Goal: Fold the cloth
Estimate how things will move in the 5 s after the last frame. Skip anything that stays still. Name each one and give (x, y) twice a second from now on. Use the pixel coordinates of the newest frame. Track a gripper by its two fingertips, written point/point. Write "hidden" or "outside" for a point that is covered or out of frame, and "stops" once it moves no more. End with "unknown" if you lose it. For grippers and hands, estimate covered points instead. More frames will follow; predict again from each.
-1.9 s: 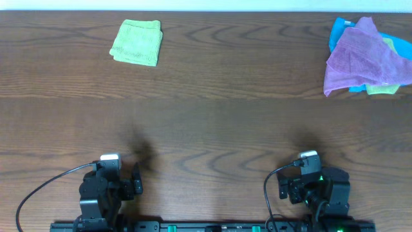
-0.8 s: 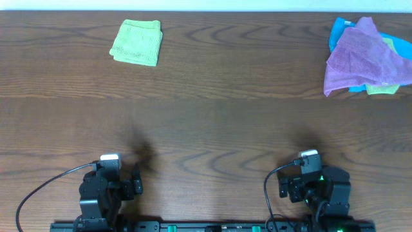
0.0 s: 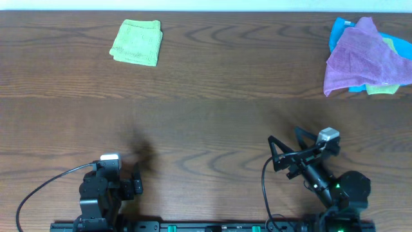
purple cloth: (366, 56) (366, 56) (366, 56) (366, 56) (366, 56) (366, 56) (335, 58) (260, 62) (214, 81) (229, 101) (237, 87)
robot's right gripper: (271, 137)/(293, 129) (337, 103)/(368, 119) (359, 71)/(388, 88) (390, 35)/(389, 65) (370, 52)/(362, 77) (375, 61)/(369, 80) (376, 48)/(376, 48) (301, 8)/(301, 8) (224, 84)/(224, 84) (233, 92)/(233, 92) (252, 69)/(278, 82)

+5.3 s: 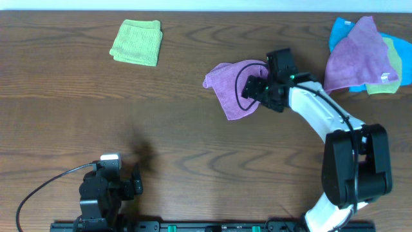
purple cloth: (236, 86) (239, 82) (248, 73) (256, 73) (256, 73) (257, 72) (260, 70) (257, 79) (257, 102) (259, 114) (262, 122)
robot's right gripper: (242, 91)/(264, 102) (241, 101)/(241, 101) (268, 53)/(269, 54) (265, 63)/(288, 80) (248, 75)/(260, 85) (245, 84)/(253, 94) (261, 82)/(265, 87) (260, 97)/(260, 97) (274, 116)/(274, 116) (291, 130)/(294, 131) (269, 120)/(301, 131)

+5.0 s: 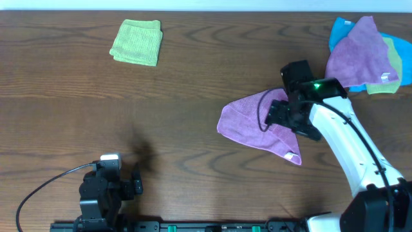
robot's left gripper: (105, 166)/(137, 165) (105, 166)/(137, 165) (106, 163)/(138, 162) (149, 160)/(167, 158) (178, 162)/(190, 154) (195, 137)/(210, 128) (211, 125)/(231, 118) (213, 124)/(235, 120) (219, 127)/(237, 124) (223, 127)/(229, 126) (223, 127)/(229, 126)
robot's right gripper: (269, 120)/(301, 131) (255, 129)/(286, 123) (266, 154)/(298, 144) (266, 158)/(298, 155) (284, 157)/(320, 162) (281, 140)/(316, 146) (284, 131)/(318, 136) (291, 130)/(326, 136) (303, 136)/(336, 147) (289, 163)/(314, 178) (291, 166)/(308, 175)

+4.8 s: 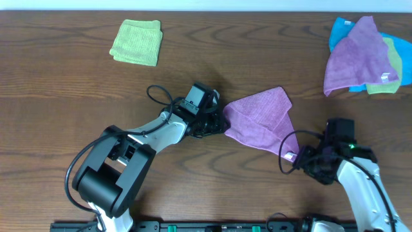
purple cloth: (263, 122) (263, 122) (263, 121) (263, 119) (259, 101) (251, 90) (242, 76) (231, 79) (228, 71) (226, 90) (223, 105)
robot's left gripper: (222, 127)/(230, 126) (223, 127)/(229, 126) (223, 127)/(229, 126) (228, 128)/(228, 128) (220, 118)/(221, 118) (220, 80)/(220, 80) (186, 60)/(187, 60) (181, 63)/(182, 63) (179, 55)/(180, 55) (176, 94)/(177, 93) (170, 111)/(171, 111)
robot's right gripper: (294, 163)/(309, 172) (293, 155)/(309, 163) (299, 148)/(302, 149) (297, 148)/(297, 148) (303, 130)/(303, 130) (297, 79)/(297, 79) (297, 56)/(297, 56) (288, 67)/(288, 67) (284, 54)/(284, 54) (277, 91)/(277, 91) (270, 112)/(270, 112)

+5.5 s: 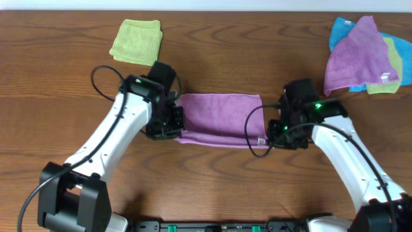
purple cloth: (221, 121) (220, 134) (220, 139) (220, 139) (221, 139) (224, 142) (225, 142) (223, 142) (224, 143) (226, 143) (227, 143)
robot's left gripper: (179, 136)/(180, 136) (162, 154)/(181, 151) (155, 157)/(183, 154) (168, 173)/(196, 170) (183, 154)/(208, 150) (183, 187)/(209, 178) (187, 185)/(211, 175) (191, 200)/(215, 184) (176, 177)/(203, 172) (186, 165)/(211, 159) (192, 179)/(217, 173)
robot's right gripper: (272, 143)/(272, 143) (261, 150)/(286, 156) (255, 149)/(276, 154) (253, 157)/(272, 161) (250, 153)/(267, 158) (251, 153)/(268, 157) (253, 151)/(270, 155) (254, 151)/(271, 155) (255, 150)/(273, 155) (255, 150)/(273, 155) (261, 138)/(261, 138)

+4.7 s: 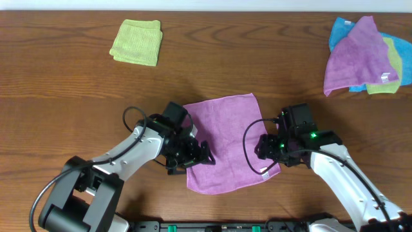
purple cloth: (227, 143) (227, 144) (228, 143) (228, 138) (228, 131) (230, 131) (232, 132) (233, 133) stops
robot's left gripper: (191, 172)/(215, 164) (191, 179)/(217, 173) (192, 179)/(217, 173) (196, 178)/(220, 170) (202, 166)/(225, 158) (211, 168)/(234, 161) (219, 173)/(242, 168) (222, 179)/(245, 174) (204, 186)/(229, 179) (187, 152)/(211, 139) (190, 121)/(215, 114)
robot's right gripper: (256, 150)/(274, 154) (253, 129)/(253, 129) (242, 121)/(242, 121) (237, 108)/(237, 108) (242, 103)/(242, 103) (244, 102)/(244, 102) (250, 97)/(250, 97) (263, 87)/(263, 87) (264, 83)/(264, 83) (255, 88)/(255, 88) (252, 93)/(252, 93)

